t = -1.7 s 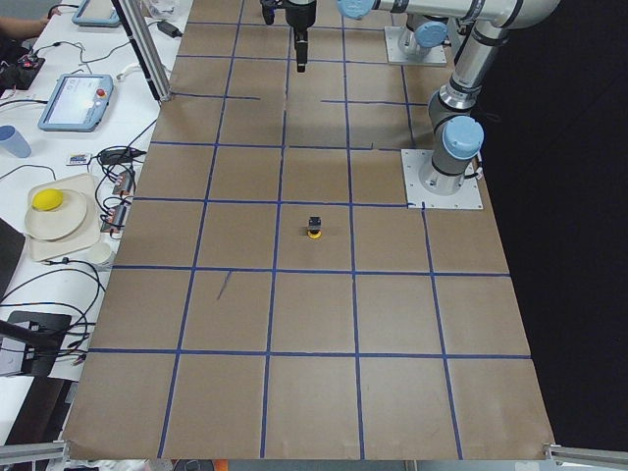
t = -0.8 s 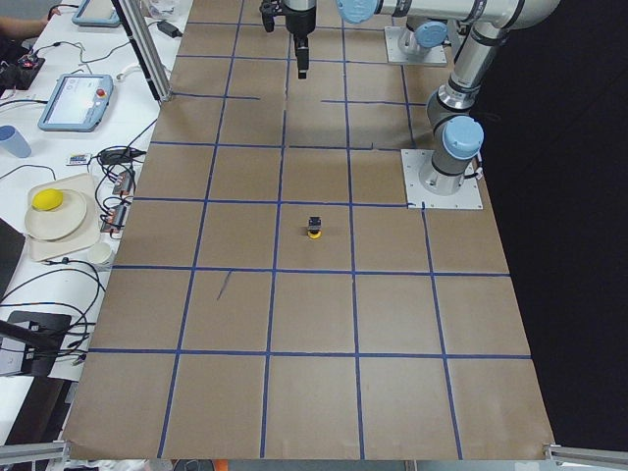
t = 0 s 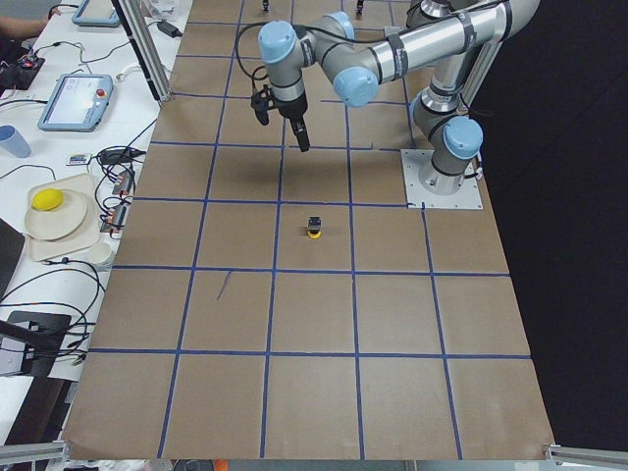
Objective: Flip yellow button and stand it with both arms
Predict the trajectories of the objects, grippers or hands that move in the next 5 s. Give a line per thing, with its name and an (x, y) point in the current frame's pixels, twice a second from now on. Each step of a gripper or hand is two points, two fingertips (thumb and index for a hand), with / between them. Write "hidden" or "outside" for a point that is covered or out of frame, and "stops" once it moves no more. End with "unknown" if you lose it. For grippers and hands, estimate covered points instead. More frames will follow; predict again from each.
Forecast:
yellow push button with black body: (314, 228) (314, 228) (314, 227) (313, 226) (312, 224) (308, 204) (304, 183) hidden hidden hidden hidden
person's hand: (47, 23)/(51, 26) (47, 23)/(51, 25) (49, 20)/(54, 21) (53, 15)/(59, 14) (56, 11)/(64, 8) stops
robot's left gripper: (306, 154)/(297, 131) (308, 208)/(301, 184) (315, 233)/(310, 208) (315, 235)/(313, 216) (314, 232)/(313, 222) (310, 213)/(309, 204) (302, 156)/(300, 147) (296, 79)/(292, 69) (302, 10)/outside outside outside

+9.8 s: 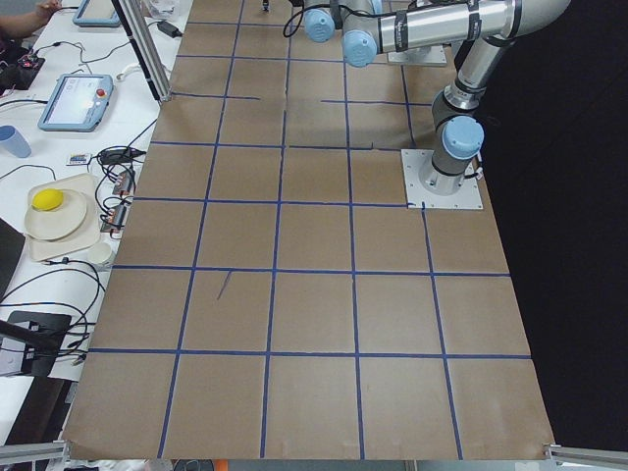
robot's left gripper: outside outside outside outside (310, 3)/outside (303, 16)/outside (296, 41)/(287, 11) (291, 82)/(284, 55) (295, 92)/(292, 71) (295, 85)/(292, 65) (294, 79)/(291, 60)
robot's right gripper: outside outside outside outside outside outside outside outside outside outside (311, 5)/(302, 2)

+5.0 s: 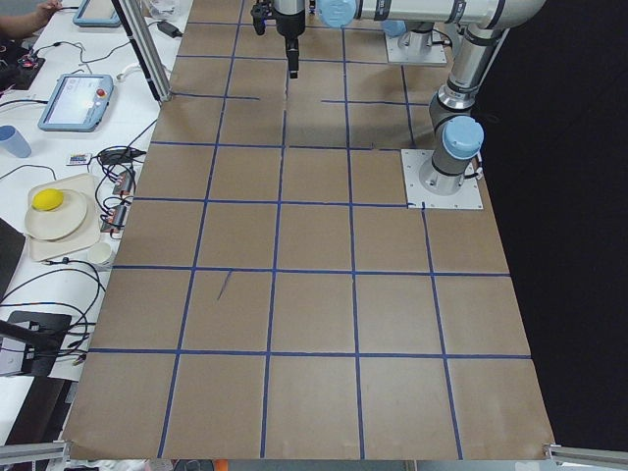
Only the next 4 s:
robot's left gripper: (294, 79)/(291, 59) (294, 77)/(292, 57) (293, 75)/(290, 55) (292, 76)/(290, 56) (296, 73)/(294, 53) (300, 68)/(298, 47) stops
robot's right gripper: (311, 5)/(302, 2) outside outside outside outside outside outside stops

